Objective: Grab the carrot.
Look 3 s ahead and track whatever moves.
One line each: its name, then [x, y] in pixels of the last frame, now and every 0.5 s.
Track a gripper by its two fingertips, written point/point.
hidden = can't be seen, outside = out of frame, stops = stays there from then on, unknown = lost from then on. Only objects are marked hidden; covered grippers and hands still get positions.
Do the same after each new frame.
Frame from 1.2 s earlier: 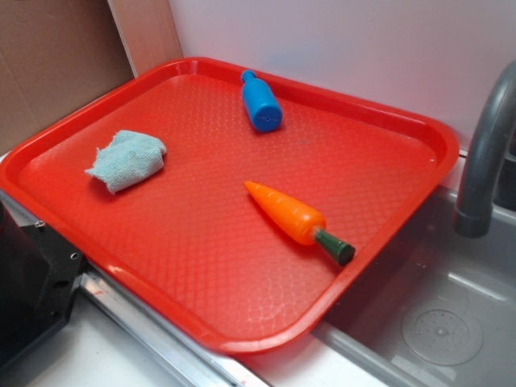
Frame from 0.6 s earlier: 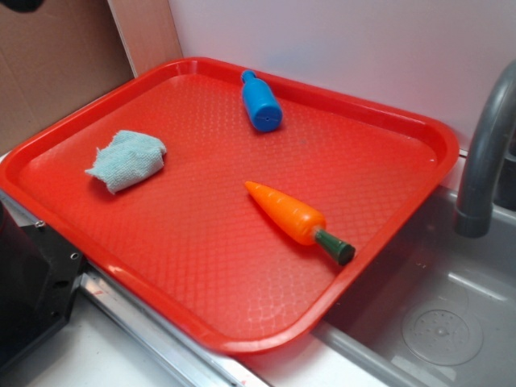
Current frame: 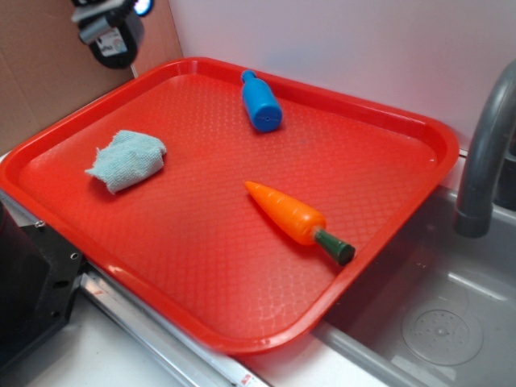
orange toy carrot: [297, 220] [297, 220] [297, 220] [297, 219] [293, 218] [269, 192] [220, 114]
robot's right gripper: [164, 23]/[155, 59] [270, 89]/[223, 132] [319, 150]/[257, 185] [331, 216]/[279, 254] [342, 230]/[304, 259] [311, 216]/[285, 245] [214, 60]/[213, 88]

